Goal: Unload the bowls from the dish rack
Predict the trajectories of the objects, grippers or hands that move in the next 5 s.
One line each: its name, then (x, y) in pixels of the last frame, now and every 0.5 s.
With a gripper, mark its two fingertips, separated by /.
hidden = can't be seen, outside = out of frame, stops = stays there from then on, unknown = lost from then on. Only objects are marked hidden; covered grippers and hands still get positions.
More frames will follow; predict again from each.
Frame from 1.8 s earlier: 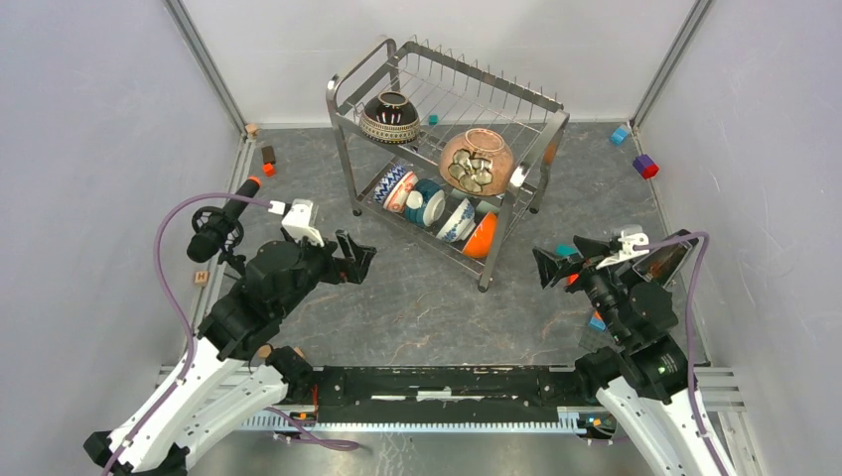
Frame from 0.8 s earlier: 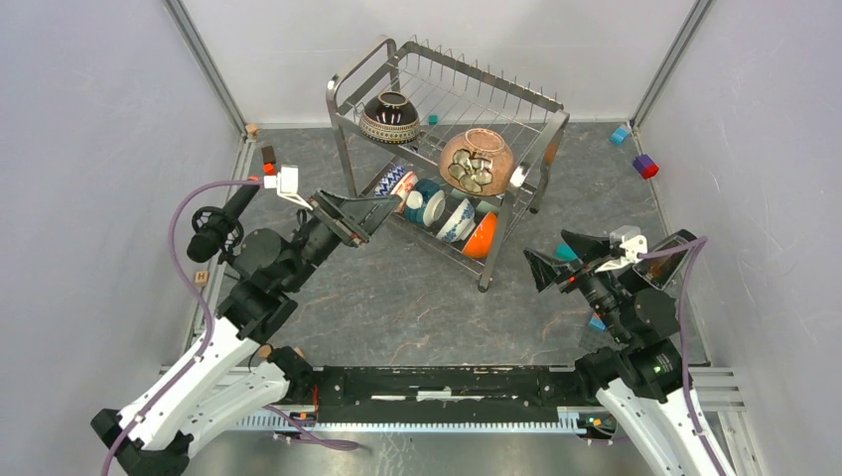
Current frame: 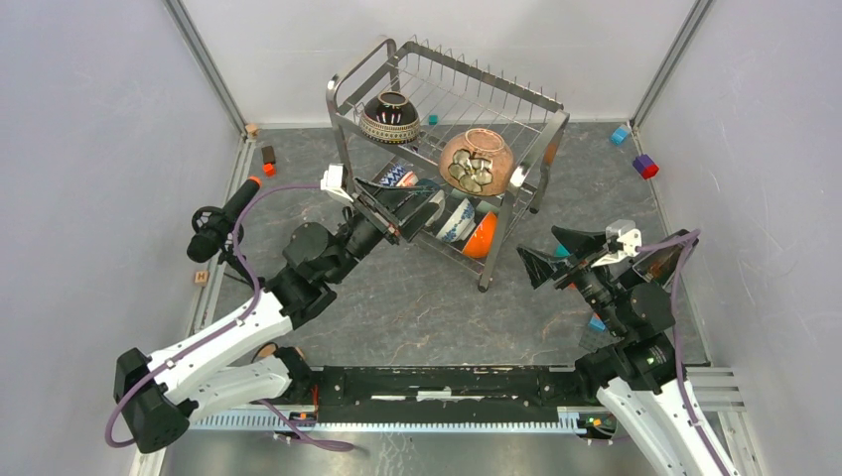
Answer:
pink floral bowl: (476, 162) (476, 162) (476, 162) (476, 162) (476, 162) (476, 162) (477, 160) (479, 156) (481, 151) (485, 145) (490, 138)
robot's left gripper: (437, 203)/(437, 188) (464, 205)/(462, 192) (476, 197)/(475, 184) (470, 190)/(472, 179) (472, 180)/(473, 172) (475, 175)/(475, 170) (479, 170)/(479, 169) (486, 164)/(485, 163) (488, 153)/(488, 153) (494, 145)/(493, 145) (502, 136)/(502, 136)

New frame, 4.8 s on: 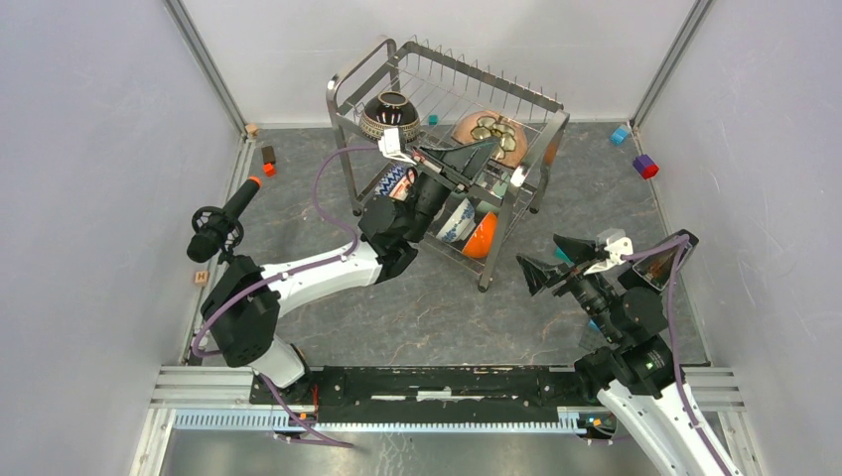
pink floral bowl: (489, 139) (492, 135) (496, 120) (490, 112) (450, 120) (369, 163) (367, 223) (371, 273) (377, 303) (385, 315) (390, 326)
robot's left gripper: (499, 138)/(499, 138) (503, 134)/(504, 134) (506, 119)/(506, 119) (506, 113)/(506, 113) (479, 109)/(479, 110) (388, 172)/(389, 174) (388, 243)/(391, 245) (389, 296)/(392, 297) (391, 314)/(393, 316) (401, 341)/(403, 344) (396, 355)/(398, 358)
robot's right gripper: (519, 253)/(552, 235) (521, 253)/(555, 236) (522, 253)/(556, 236) (525, 251)/(560, 233) (529, 249)/(564, 230) (531, 248)/(566, 230) (535, 257)/(572, 240) (536, 264)/(574, 251) (536, 273)/(574, 260) (533, 291)/(569, 280) (527, 300)/(561, 287)

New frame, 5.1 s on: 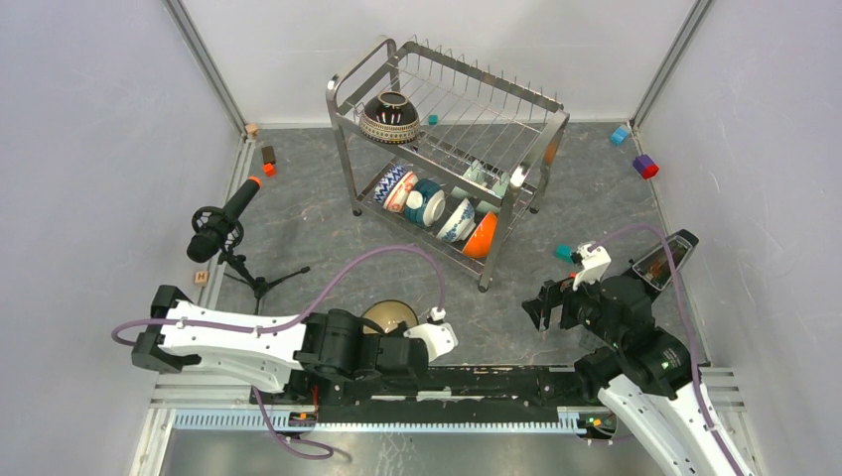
pink floral bowl: (391, 329) (404, 334) (419, 325) (439, 336) (450, 344) (461, 350) (465, 353) (470, 353) (478, 354) (484, 351) (489, 347)
robot's left gripper: (399, 360)/(400, 363) (407, 365)/(407, 369) (414, 352)/(413, 355) (425, 359)/(423, 362) (429, 361)/(427, 363) (443, 368)/(441, 370) (445, 372)/(443, 374) (452, 372)/(449, 374) (464, 351)/(442, 381) (455, 329)/(446, 372) (443, 320)/(460, 362)
robot's right gripper: (523, 303)/(556, 290) (509, 308)/(538, 296) (501, 309)/(525, 298) (496, 316)/(519, 304) (484, 320)/(505, 306) (474, 336)/(492, 323) (476, 337)/(490, 328) (481, 337)/(483, 336) (489, 338)/(491, 336) (496, 333)/(498, 332) (503, 331)/(505, 330)

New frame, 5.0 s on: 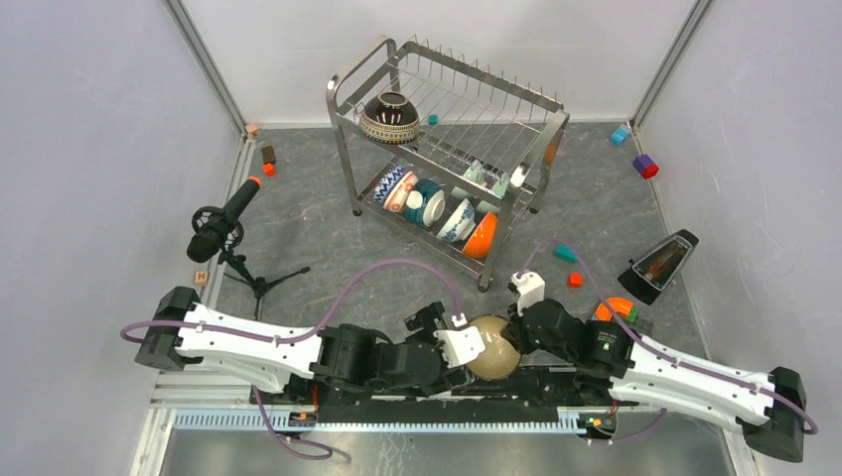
pink floral bowl: (489, 347) (492, 343) (493, 334) (492, 334) (489, 333) (486, 333) (487, 333) (486, 333) (482, 333) (472, 330) (435, 310)
robot's left gripper: (443, 321)/(461, 363) (442, 325)/(473, 352) (439, 337)/(476, 342) (445, 340)/(484, 341) (452, 337)/(490, 337) (450, 331)/(480, 330) (456, 329)/(469, 329) (456, 328)/(459, 328) (455, 329)/(455, 329) (446, 328)/(446, 328) (403, 307)/(403, 307)
robot's right gripper: (503, 331)/(505, 329) (507, 328)/(509, 327) (509, 323)/(511, 322) (508, 325)/(511, 325) (505, 325)/(507, 324) (504, 325)/(506, 325) (505, 325)/(507, 325) (503, 325)/(505, 325) (496, 325)/(505, 323) (479, 315)/(511, 307) (498, 304)/(528, 293)

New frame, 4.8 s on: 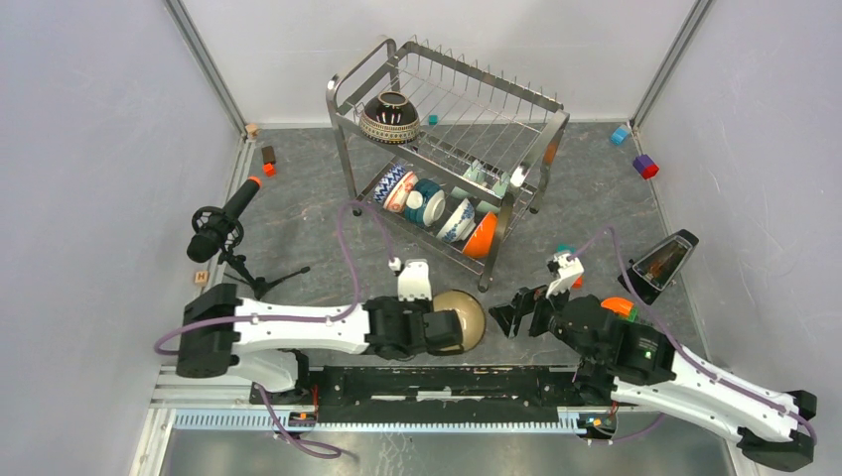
pink floral bowl: (455, 322) (394, 286) (379, 272) (366, 259) (359, 250) (355, 246) (347, 241) stops
robot's left gripper: (424, 317)/(424, 317) (366, 290)/(366, 290) (352, 280)/(352, 280) (339, 271)/(339, 271) (335, 264)/(335, 264) (332, 261)/(332, 261) (324, 256)/(324, 256) (324, 253)/(324, 253) (321, 254)/(330, 245) (321, 245)/(345, 223) (329, 238)/(360, 221)

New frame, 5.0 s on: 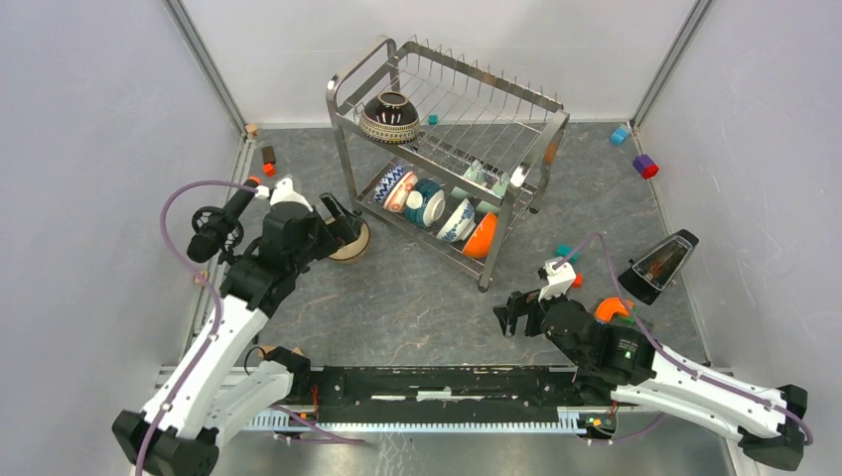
robot's left gripper: (328, 237)/(359, 221) (341, 203)/(368, 196) (369, 159)/(381, 142) (378, 146)/(385, 127) (381, 144)/(385, 125) (379, 141)/(379, 124) (378, 142)/(376, 128) (374, 140)/(372, 129) (379, 137)/(376, 127) (381, 132)/(376, 123) (385, 127)/(379, 120)

